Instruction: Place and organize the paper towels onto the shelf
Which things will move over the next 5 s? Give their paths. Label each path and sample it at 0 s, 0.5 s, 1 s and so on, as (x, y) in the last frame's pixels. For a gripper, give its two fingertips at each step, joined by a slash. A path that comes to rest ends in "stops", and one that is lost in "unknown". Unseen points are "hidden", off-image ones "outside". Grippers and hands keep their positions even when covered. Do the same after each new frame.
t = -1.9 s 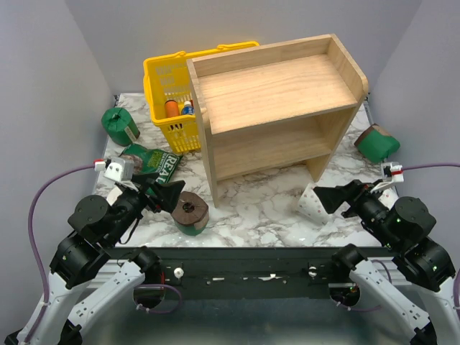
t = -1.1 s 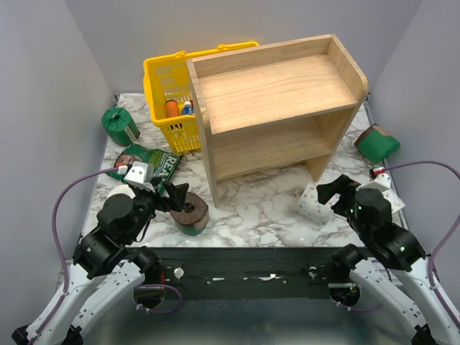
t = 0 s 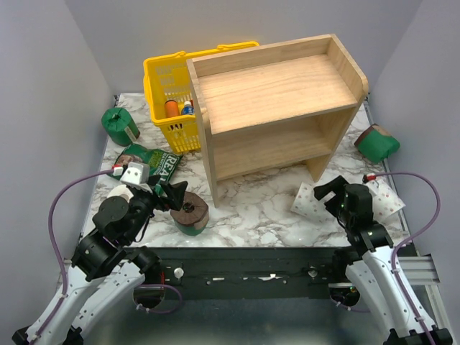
white floral paper roll: (310, 203) (305, 202) (301, 200) (303, 195) (312, 186) (341, 160) (366, 115) (358, 86) (346, 75) (326, 63) (320, 61)
robot's right gripper: (316, 187)/(331, 202) (309, 190)/(323, 204) (309, 194)/(318, 203) (309, 193)/(315, 197) (309, 189)/(317, 191) (356, 163)/(367, 162) (381, 125)/(397, 118) (359, 97)/(374, 87) (348, 86)/(362, 76) (327, 76)/(347, 58) (352, 57)/(383, 45)

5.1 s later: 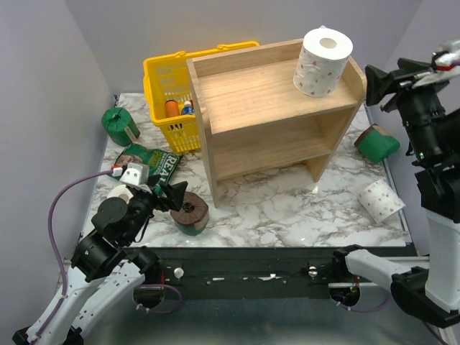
white floral paper roll: (381, 201) (381, 201) (381, 201) (381, 201) (380, 200) (372, 190) (369, 185) (369, 184) (368, 183) (367, 183) (374, 174)
robot's left gripper: (161, 174)/(187, 181) (160, 175)/(186, 181) (159, 174)/(185, 181) (168, 175)/(193, 182) (170, 175)/(196, 183) stops
robot's right gripper: (367, 63)/(398, 57) (380, 115)/(410, 123) (394, 153)/(418, 171) (392, 187)/(406, 212) (395, 191)/(405, 217) (379, 181)/(386, 201) (372, 181)/(379, 201) (369, 183)/(375, 203) (370, 183)/(375, 196) (368, 183)/(373, 195) (374, 180)/(379, 187)

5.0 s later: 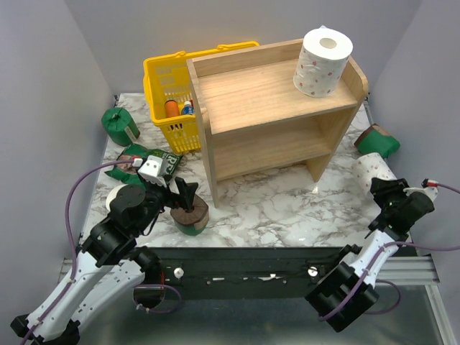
white floral paper roll: (374, 174) (391, 142) (393, 113) (359, 110) (350, 86) (318, 77) (268, 82) (233, 69) (221, 71) stops
robot's left gripper: (173, 175)/(198, 183) (172, 175)/(198, 183) (170, 175)/(195, 184) (168, 175)/(193, 184) (167, 175)/(192, 184) (164, 174)/(190, 182) (162, 174)/(188, 181) (160, 174)/(186, 182) (160, 174)/(186, 181) (146, 176)/(174, 175) (126, 189)/(150, 174)
robot's right gripper: (375, 179)/(380, 186) (395, 148)/(404, 154) (397, 127)/(415, 125) (365, 134)/(382, 124) (366, 108)/(381, 94) (330, 103)/(340, 87) (278, 105)/(285, 90) (240, 92)/(245, 71) (242, 75)/(250, 52) (248, 105)/(264, 80) (271, 153)/(287, 135)

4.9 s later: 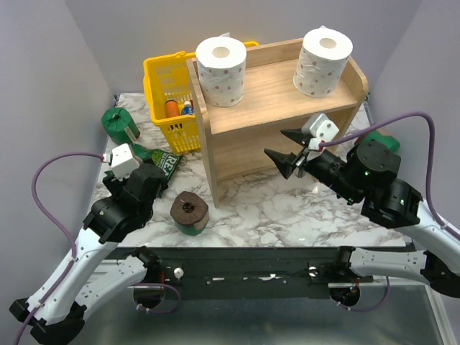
white floral paper roll: hidden hidden hidden hidden (129, 186) (132, 145) (154, 133) (176, 144) (185, 147) (190, 147) (218, 132)
robot's left gripper: (131, 185)/(157, 173) (122, 201)/(142, 185) (124, 197)/(142, 184) (129, 195)/(136, 190) (125, 187)/(131, 181) (112, 145)/(119, 140) (130, 137)/(137, 141) (151, 155)/(156, 165) (158, 159)/(162, 171) (161, 156)/(165, 167) (155, 138)/(170, 170)
robot's right gripper: (264, 148)/(280, 129) (286, 169)/(301, 151) (292, 181)/(305, 161) (294, 182)/(308, 161) (292, 180)/(306, 159) (292, 164)/(305, 142) (260, 170)/(266, 130) (226, 172)/(225, 132) (226, 176)/(222, 139) (220, 175)/(216, 147) (227, 163)/(227, 152)

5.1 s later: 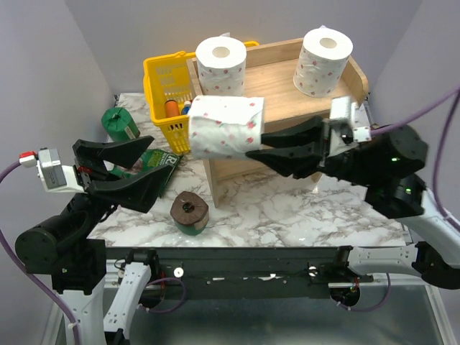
white floral paper roll: (226, 127) (318, 84) (292, 90) (286, 74) (282, 69) (272, 68) stops
green and brown wrapped roll: (190, 213) (190, 213) (190, 213) (190, 213) (190, 213) (190, 213) (190, 213) (190, 213) (190, 213) (193, 213) (203, 210)
robot's left gripper: (152, 134)/(169, 161) (135, 136)/(161, 134) (137, 160)/(162, 154) (137, 161)/(163, 155) (137, 161)/(163, 154) (137, 160)/(162, 153) (135, 190)/(153, 171) (156, 216)/(172, 198) (175, 224)/(191, 208) (181, 221)/(193, 210) (191, 216)/(198, 210)
robot's right gripper: (248, 148)/(251, 137) (315, 110)/(323, 100) (290, 113)/(296, 103) (280, 103)/(288, 89) (282, 94)/(294, 75) (280, 98)/(297, 76) (286, 159)/(299, 143) (266, 187)/(277, 176) (269, 186)/(280, 175) (268, 194)/(279, 183) (263, 211)/(269, 197)

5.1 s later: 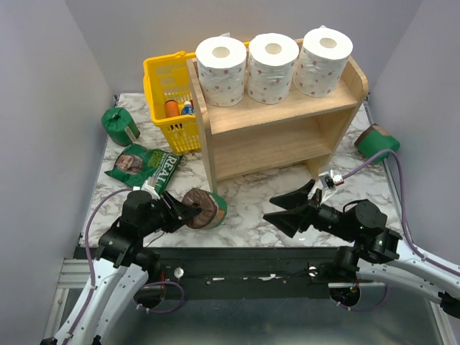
green and brown wrapped roll: (204, 209) (212, 209) (218, 210) (218, 207) (218, 204) (219, 205) (221, 210) (231, 209) (255, 190) (283, 157) (297, 147)
robot's left gripper: (193, 216)/(199, 209) (201, 215)/(205, 210) (206, 215)/(207, 213) (208, 213)/(207, 211) (209, 211)/(206, 209) (210, 212)/(208, 210) (210, 216)/(208, 214) (212, 218)/(208, 215) (208, 201)/(212, 198) (184, 186)/(202, 185) (158, 185)/(181, 183)
robot's right gripper: (264, 213)/(269, 198) (257, 218)/(260, 205) (257, 226)/(256, 212) (242, 226)/(240, 212) (245, 223)/(241, 208) (244, 221)/(242, 206) (243, 217)/(243, 202) (241, 221)/(239, 217) (269, 202)/(271, 195) (283, 174)/(288, 166) (298, 161)/(303, 153)

